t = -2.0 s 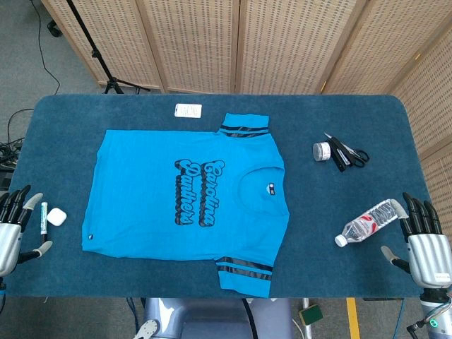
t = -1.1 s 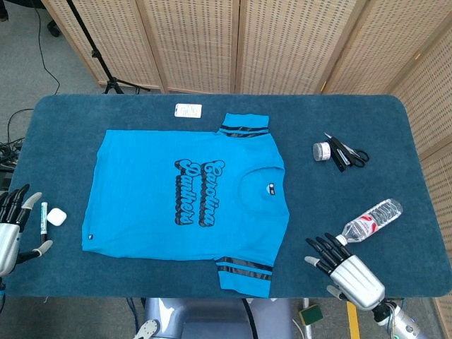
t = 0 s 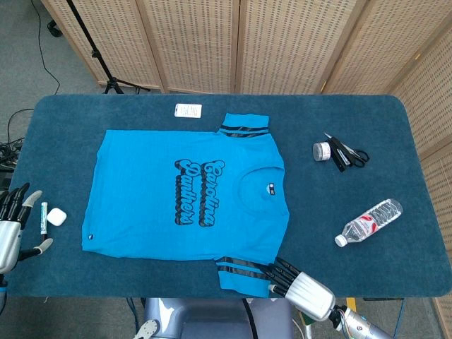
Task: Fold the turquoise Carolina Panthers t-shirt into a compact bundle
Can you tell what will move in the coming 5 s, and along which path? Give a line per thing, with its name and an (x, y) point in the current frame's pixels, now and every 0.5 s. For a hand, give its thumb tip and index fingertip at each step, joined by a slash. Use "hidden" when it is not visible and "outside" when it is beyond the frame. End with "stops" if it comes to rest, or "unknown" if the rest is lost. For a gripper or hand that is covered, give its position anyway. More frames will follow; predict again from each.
left robot hand: (52, 239)/(41, 191) (52, 238)/(40, 190) (51, 237)/(39, 190) (50, 237)/(37, 189) (49, 237)/(37, 188) (49, 236)/(36, 188) (49, 236)/(36, 188) (52, 237)/(42, 190) (64, 247)/(59, 202) (75, 261)/(80, 217) (85, 261)/(92, 228)
right robot hand: (290, 302)/(270, 287) (275, 291)/(258, 276) (269, 289)/(252, 273) (263, 287)/(246, 271) (258, 284)/(242, 269) (254, 280)/(241, 269) (251, 278)/(244, 272) (254, 278)/(248, 273) (258, 282)/(252, 279) (260, 281)/(254, 278) (260, 280)/(255, 276)

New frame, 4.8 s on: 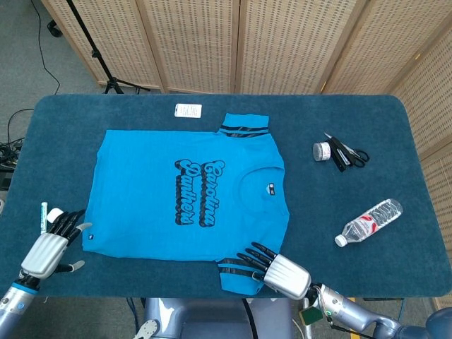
turquoise Carolina Panthers t-shirt: (192, 198) (192, 198) (192, 198) (192, 198) (192, 198) (193, 200) (195, 207) (196, 220) (198, 231) (199, 236) (199, 239)
left robot hand: (83, 262)/(91, 225) (88, 259)/(93, 233) (91, 256)/(94, 238) (93, 252)/(95, 239) (93, 251)/(94, 243) (90, 254)/(90, 250) (85, 264)/(86, 261) (85, 279)/(87, 275) (88, 293)/(89, 290) (89, 303)/(90, 299) (90, 307)/(91, 303)
right robot hand: (260, 280)/(254, 277) (261, 279)/(255, 276) (261, 279)/(256, 275) (261, 279)/(256, 274) (262, 279)/(256, 275) (263, 284)/(257, 280) (263, 299)/(257, 296) (267, 317)/(262, 314) (273, 333)/(268, 331) (274, 338)/(269, 338) (275, 338)/(270, 338)

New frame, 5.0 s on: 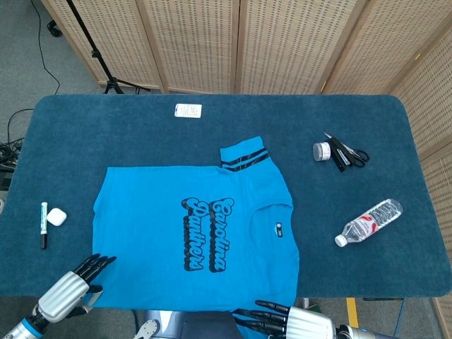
turquoise Carolina Panthers t-shirt: (199, 239) (200, 236) (199, 216) (199, 199) (199, 193) (200, 192) (199, 192) (197, 190) stops
left robot hand: (90, 307)/(91, 303) (89, 288)/(90, 284) (89, 245)/(88, 241) (90, 206)/(89, 201) (101, 183)/(100, 179) (111, 179)/(110, 168) (116, 176)/(111, 133) (110, 174)/(103, 131) (106, 176)/(99, 132) (98, 185)/(90, 140) (94, 199)/(90, 154)
right robot hand: (275, 338)/(270, 338) (275, 321)/(269, 318) (265, 258)/(258, 252) (259, 200)/(251, 192) (265, 171)/(256, 163) (270, 159)/(262, 150) (270, 156)/(263, 147) (270, 152)/(270, 125) (269, 147)/(274, 107) (265, 158)/(265, 117) (287, 184)/(281, 140)

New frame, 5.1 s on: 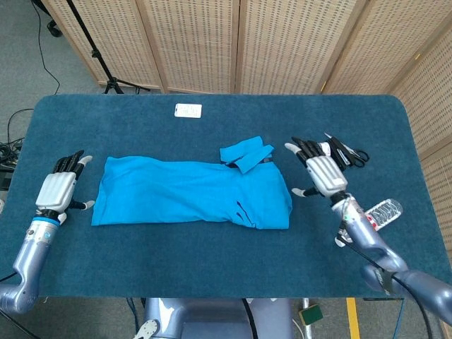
turquoise Carolina Panthers t-shirt: (196, 189) (196, 189) (196, 189) (196, 189) (196, 189) (196, 189) (196, 189) (193, 190) (174, 191) (151, 193) (134, 194)
left robot hand: (94, 202)/(91, 157) (95, 219)/(96, 175) (97, 229)/(100, 187) (99, 227)/(101, 187) (102, 224)/(105, 187) (101, 219)/(106, 187) (100, 212)/(107, 194) (93, 210)/(99, 200) (65, 206)/(70, 195) (36, 203)/(40, 192) (24, 197)/(29, 185)
right robot hand: (293, 190)/(286, 145) (345, 216)/(351, 167) (358, 222)/(369, 171) stops

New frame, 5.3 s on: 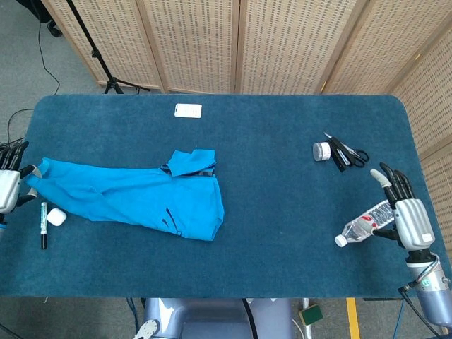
turquoise Carolina Panthers t-shirt: (136, 194) (155, 194) (175, 197) stops
left robot hand: (35, 190)/(41, 176) (91, 196)/(100, 182) (155, 206)/(167, 195) (186, 224)/(199, 214) (192, 233)/(208, 208) (188, 215)/(202, 177) (177, 189)/(186, 148) (169, 180)/(174, 140) (169, 180)/(174, 141) (175, 178)/(181, 148) (176, 174)/(181, 156)

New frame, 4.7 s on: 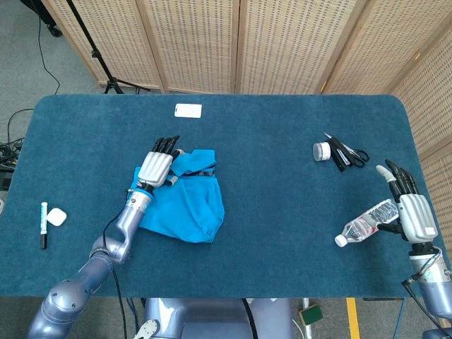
left robot hand: (177, 177)/(183, 153) (176, 172)/(179, 157) (172, 162)/(174, 150) (171, 154)/(169, 121) (189, 172)/(198, 136) (189, 194)/(204, 160) (182, 198)/(196, 169) (177, 200)/(185, 183) (178, 196)/(183, 186) (180, 193)/(183, 187) (181, 191)/(184, 187)
right robot hand: (364, 216)/(376, 167) (364, 216)/(376, 167) (364, 216)/(376, 166) (364, 216)/(376, 166) (366, 215)/(379, 165) (369, 215)/(383, 164) stops

